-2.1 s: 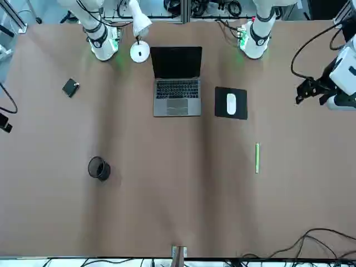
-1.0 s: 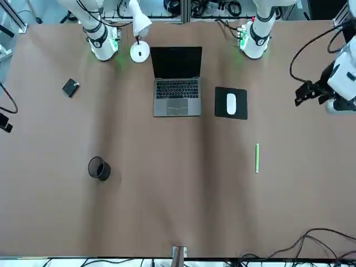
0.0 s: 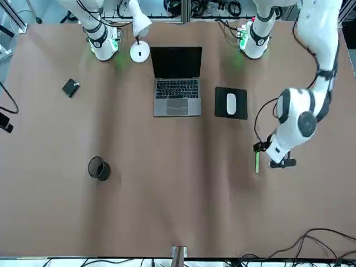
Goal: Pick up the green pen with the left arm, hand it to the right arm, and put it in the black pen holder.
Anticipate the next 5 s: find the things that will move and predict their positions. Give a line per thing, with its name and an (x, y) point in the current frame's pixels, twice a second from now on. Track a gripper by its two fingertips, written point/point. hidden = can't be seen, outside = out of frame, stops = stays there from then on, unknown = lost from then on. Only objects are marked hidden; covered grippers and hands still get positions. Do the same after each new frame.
green pen: (257, 158) (257, 158) (257, 158) (260, 162) (262, 171) (256, 178) (235, 169) (208, 147) (192, 135) (184, 130) (181, 130)
left gripper: outside outside outside outside (13, 131)/(0, 132) (19, 133)/(1, 132) (47, 136)/(26, 132) (100, 142)/(86, 136) (144, 149)/(134, 139) (168, 148)/(159, 134) (173, 149)/(165, 133)
right gripper: (255, 150)/(273, 150) (253, 148)/(268, 148) (252, 147)/(263, 147) (256, 149)/(261, 149) (258, 158)/(263, 158) (255, 165)/(260, 166) (239, 158)/(244, 161) (218, 140)/(220, 144) (203, 129)/(206, 134) (195, 124)/(197, 128) (191, 124)/(192, 129)

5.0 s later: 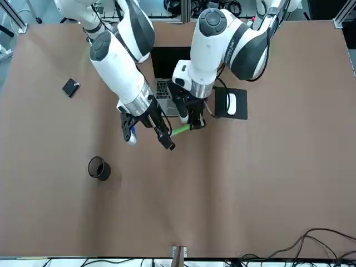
green pen: (181, 130) (181, 131) (182, 132) (154, 143) (126, 154) (101, 162) (91, 166) (91, 169) (96, 170) (98, 170) (99, 169)
left gripper: (173, 149)/(165, 133) (174, 141)/(170, 134) (173, 140)/(170, 135) (147, 151)/(146, 150) (121, 161)/(122, 165) (98, 169)/(98, 174) (89, 170)/(88, 175) (90, 171)/(89, 176) (95, 171)/(94, 175) (93, 169)/(89, 181) (87, 166)/(76, 188)
right gripper: (191, 124)/(192, 129) (191, 125)/(193, 129) (191, 123)/(195, 132) (216, 115)/(228, 119) (240, 106)/(261, 107) (256, 95)/(281, 97) (284, 101)/(310, 100) (294, 101)/(320, 100) (297, 102)/(322, 102) (298, 104)/(322, 104) (298, 107)/(323, 106)

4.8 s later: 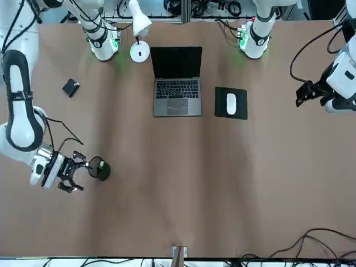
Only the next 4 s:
left gripper: (91, 167)/(82, 189) (81, 164)/(67, 187) (62, 148)/(44, 164) (43, 132)/(20, 140) (28, 120)/(2, 122) (32, 127)/(7, 128) (36, 131)/(11, 133) (35, 131)/(11, 130) (28, 131)/(4, 128)

